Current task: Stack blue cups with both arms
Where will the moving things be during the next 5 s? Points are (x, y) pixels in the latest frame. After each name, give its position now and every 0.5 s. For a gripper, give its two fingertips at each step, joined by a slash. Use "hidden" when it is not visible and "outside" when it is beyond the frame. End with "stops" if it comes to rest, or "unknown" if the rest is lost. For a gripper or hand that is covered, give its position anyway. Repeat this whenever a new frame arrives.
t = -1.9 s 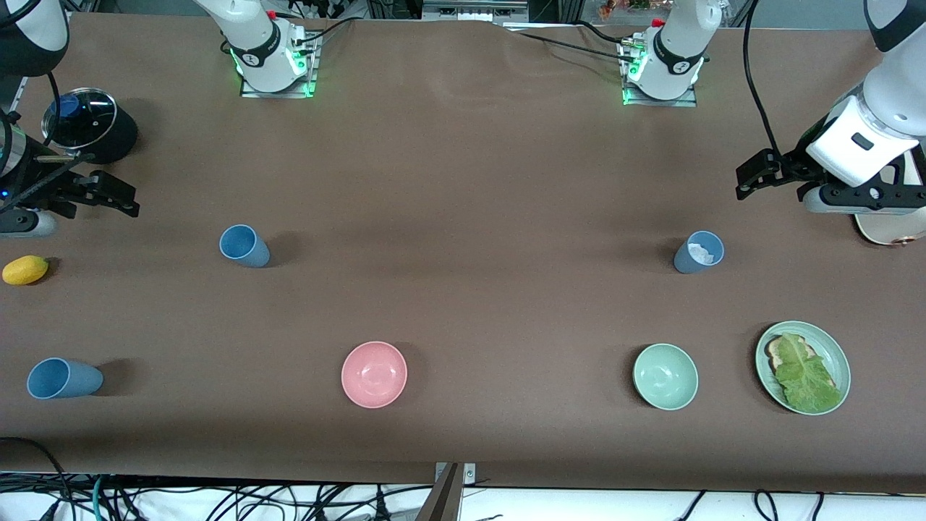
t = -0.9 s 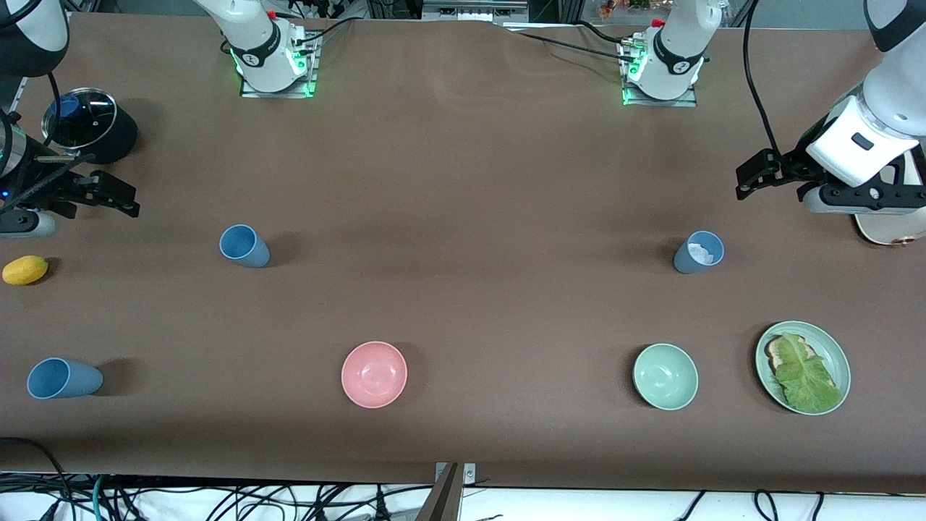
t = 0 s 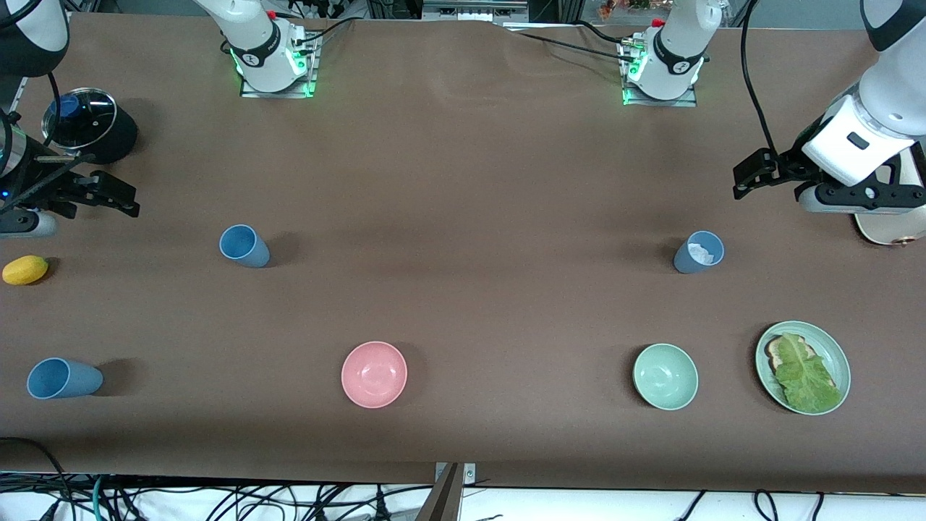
robot's left gripper: (738, 193)/(794, 195) (737, 193)/(793, 195) (738, 193)/(795, 195) (740, 193)/(796, 195) (740, 193)/(796, 195) (739, 193)/(796, 195) (734, 200)/(788, 201) (753, 239)/(804, 242) (725, 262)/(771, 267) (703, 249)/(743, 256) (711, 251)/(720, 252)

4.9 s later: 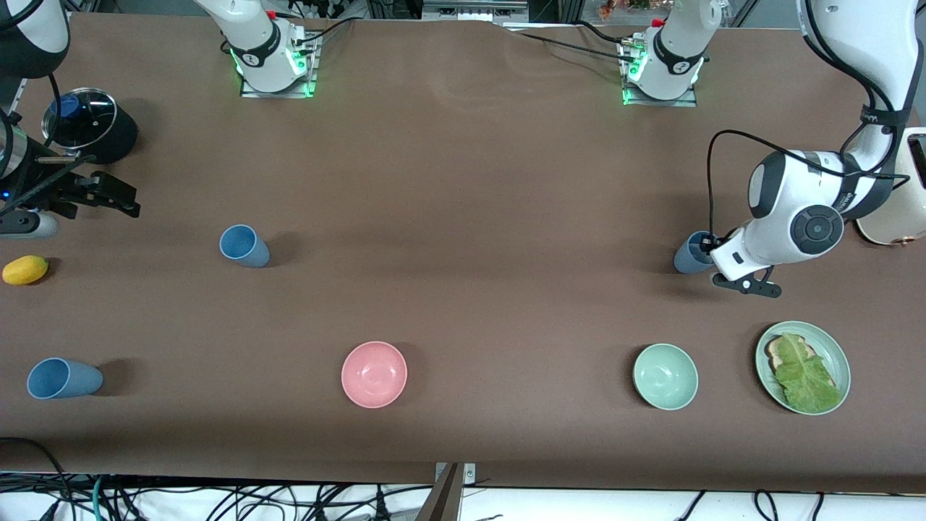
blue cup with white contents: (699, 252) (653, 249) (599, 240) (535, 225) (498, 226) (494, 239) (491, 247) stops
robot's left gripper: (709, 250)/(724, 253) (704, 258)/(705, 258) (617, 237)/(618, 237) (538, 208)/(538, 208) (513, 225)/(513, 225) (510, 231)/(510, 232) (502, 236)/(509, 237) (500, 241)/(538, 248) (572, 232)/(621, 233) (653, 228)/(708, 231) (716, 214)/(774, 219)
robot's right gripper: (78, 213)/(135, 212) (78, 214)/(135, 212) (78, 214)/(135, 213) (78, 214)/(135, 213) (78, 214)/(136, 213) (78, 214)/(136, 213) (86, 219)/(141, 218) (117, 237)/(167, 236) (154, 257)/(199, 257) (179, 254)/(220, 253) (186, 252)/(226, 251)

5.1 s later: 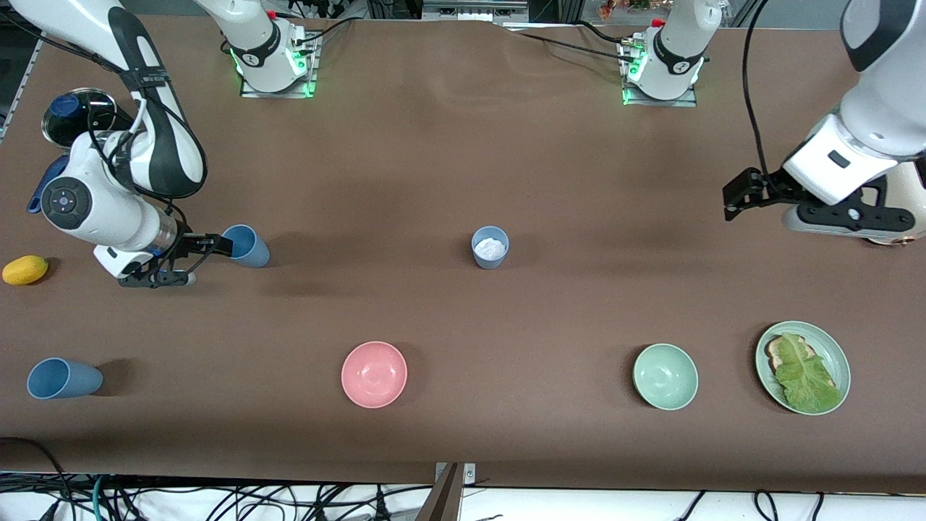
empty blue cup: (245, 246) (245, 246) (245, 247) (247, 246) (249, 245) (249, 245) (248, 245) (258, 250) (307, 251) (388, 244) (450, 239)
robot's left gripper: (727, 214)/(786, 220) (754, 208)/(814, 212) (796, 198)/(856, 198) (780, 191)/(838, 192) (792, 189)/(850, 189) (791, 189)/(849, 189) (791, 190)/(849, 190) (770, 190)/(831, 194) (771, 193)/(832, 197) (768, 189)/(828, 193) (767, 186)/(826, 190)
robot's right gripper: (187, 253)/(227, 252) (193, 258)/(229, 257) (196, 257)/(229, 256) (194, 252)/(230, 251) (198, 248)/(233, 247) (202, 246)/(236, 245) (219, 248)/(231, 248) (233, 249)/(234, 249) (289, 253)/(291, 253) (370, 238)/(371, 239) (433, 232)/(435, 232)

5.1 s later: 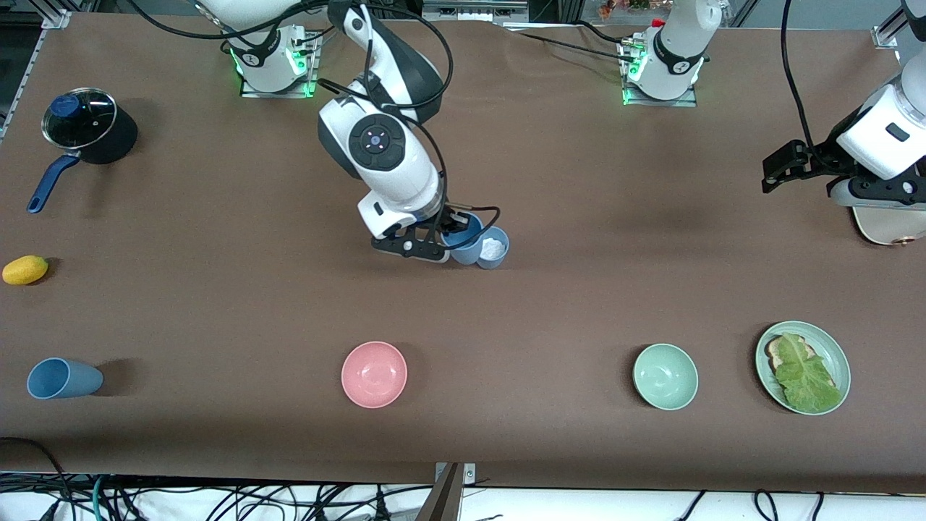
empty blue cup: (463, 237) (484, 226) (487, 226) (491, 230) (491, 236) stops
robot's right gripper: (443, 231)/(445, 231) (464, 218)/(466, 218) (466, 218)/(467, 218) (470, 224)/(471, 224) (470, 228)/(472, 228) (468, 230)/(470, 230) (455, 232)/(484, 236) (408, 231)/(452, 240) (295, 232)/(343, 241) (193, 244)/(244, 254) (106, 219)/(159, 230)

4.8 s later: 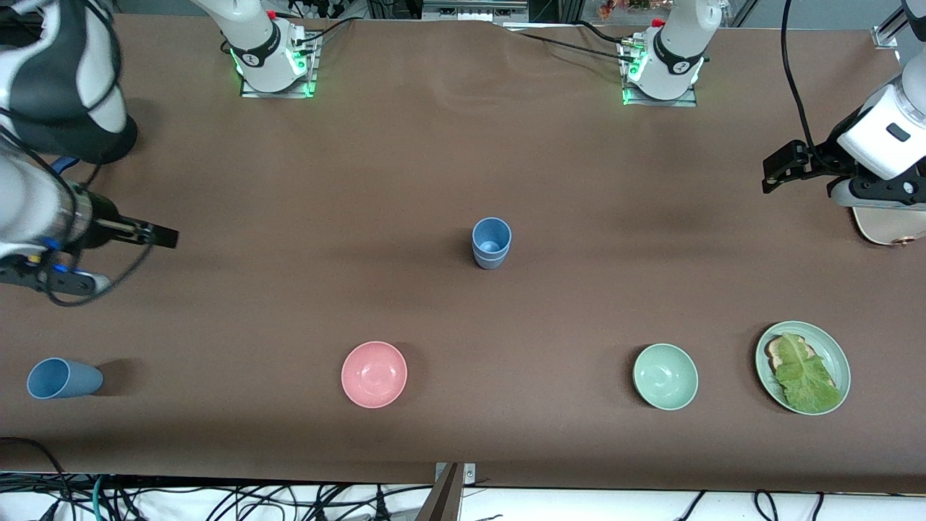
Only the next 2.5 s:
robot's right gripper: (117, 229)/(171, 240) (99, 194)/(152, 204) (85, 188)/(140, 193) (89, 195)/(143, 199) (102, 197)/(154, 200) (103, 197)/(155, 200)

